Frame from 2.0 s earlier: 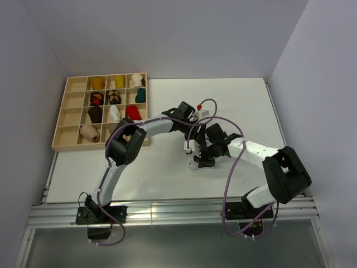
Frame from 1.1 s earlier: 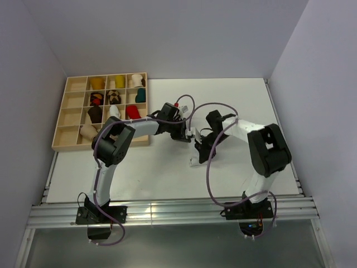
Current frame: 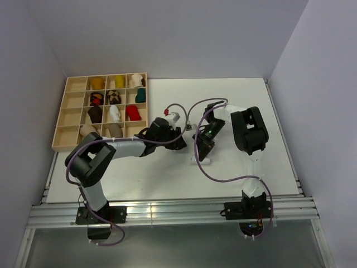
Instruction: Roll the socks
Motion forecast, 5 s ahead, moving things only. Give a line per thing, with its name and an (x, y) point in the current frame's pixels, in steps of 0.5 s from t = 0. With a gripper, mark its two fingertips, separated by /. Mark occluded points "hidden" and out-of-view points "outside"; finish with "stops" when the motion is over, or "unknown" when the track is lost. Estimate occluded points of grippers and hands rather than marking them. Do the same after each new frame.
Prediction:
white sock: (196, 147) (198, 149) (199, 150) (204, 149) (208, 148) (211, 148) (211, 147) (209, 147) (206, 147) stops
robot's left gripper: (181, 144)/(186, 145) (193, 151)/(197, 154) (197, 155)/(198, 157) (202, 156)/(202, 156) (203, 155)/(203, 155) (205, 155)/(205, 155) (206, 156)/(206, 156) (205, 157)/(205, 157) (205, 157)/(205, 157) (194, 144)/(200, 143) (200, 139)/(206, 140)
robot's right gripper: (200, 160)/(201, 160) (200, 160)/(201, 160) (201, 161)/(201, 160) (205, 158)/(209, 154) (209, 154)/(214, 150) (218, 148)/(223, 142) (219, 157)/(223, 147) (210, 165)/(211, 152) (210, 161)/(210, 156) stops

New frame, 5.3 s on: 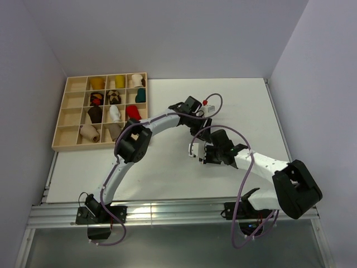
white sock: (204, 149) (202, 148) (198, 147) (197, 146) (198, 152) (199, 156) (200, 157) (202, 155) (204, 152) (204, 149) (205, 149)
robot's left gripper: (206, 141)/(211, 143) (208, 143)/(208, 143) (192, 139)/(192, 139) (188, 140)/(188, 140) (184, 143)/(185, 143) (183, 141)/(188, 142) (192, 155)/(196, 158) (197, 155)/(197, 155) stops
robot's right gripper: (208, 158)/(208, 155) (208, 158)/(208, 155) (203, 156)/(203, 153) (200, 155)/(200, 153) (197, 158)/(198, 157) (199, 160)/(200, 160) (199, 160)/(201, 160) (200, 161)/(203, 160) (202, 154)/(207, 151) (208, 148)/(213, 143) (216, 151)/(221, 142)

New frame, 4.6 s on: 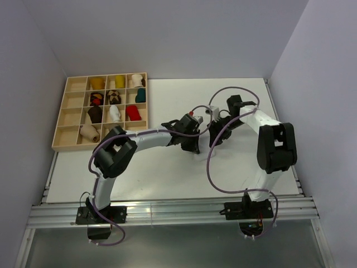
robot's left gripper: (198, 153)/(198, 153) (198, 152)/(198, 152) (198, 153)/(198, 153) (199, 153)/(199, 153) (196, 153)/(197, 152) (187, 148)/(190, 147) (185, 146)/(191, 147) (192, 147)/(198, 151) (200, 150)/(200, 150) stops
robot's right gripper: (210, 146)/(215, 141) (216, 152)/(220, 143) (208, 161)/(210, 149) (205, 160)/(205, 152) (204, 155)/(204, 152) (203, 159)/(203, 156) (201, 155)/(201, 154) (201, 156)/(202, 155) (202, 156)/(204, 154) (206, 149)/(210, 144) (214, 146)/(219, 141)

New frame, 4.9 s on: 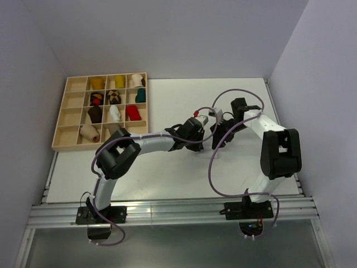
robot's left gripper: (202, 149)/(202, 149) (203, 149)/(203, 149) (203, 150)/(203, 150) (204, 151)/(204, 151) (204, 151)/(204, 151) (183, 149)/(188, 149) (168, 147)/(176, 147) (193, 155)/(200, 162) (194, 155)/(200, 164) (201, 155)/(204, 164) (207, 158)/(207, 159)
robot's right gripper: (212, 148)/(217, 142) (223, 147)/(229, 140) (217, 163)/(220, 150) (213, 159)/(214, 148) (213, 156)/(213, 153) (205, 158)/(205, 155) (206, 157)/(206, 155) (207, 158)/(207, 157) (207, 159)/(207, 157) (210, 160)/(210, 159) (214, 160)/(215, 159)

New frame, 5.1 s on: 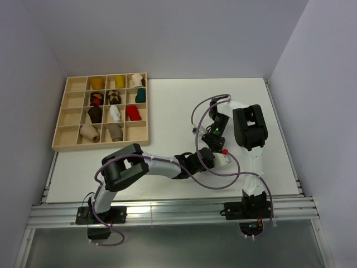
white sock: hidden hidden (216, 147) (189, 131) hidden hidden hidden hidden (137, 135) (138, 134) hidden
robot's left gripper: (208, 158)/(208, 159) (209, 157)/(209, 158) (207, 157)/(208, 158) (186, 142)/(187, 142) (137, 120)/(138, 120) (130, 134)/(131, 134) (139, 135)/(140, 135) (138, 135)/(142, 134) (137, 135)/(144, 133) (137, 132)/(144, 130) (146, 122)/(153, 121)
robot's right gripper: (215, 160)/(215, 159) (213, 156)/(215, 154) (221, 137)/(226, 133) (231, 138)/(239, 133) (233, 141)/(242, 136) stops

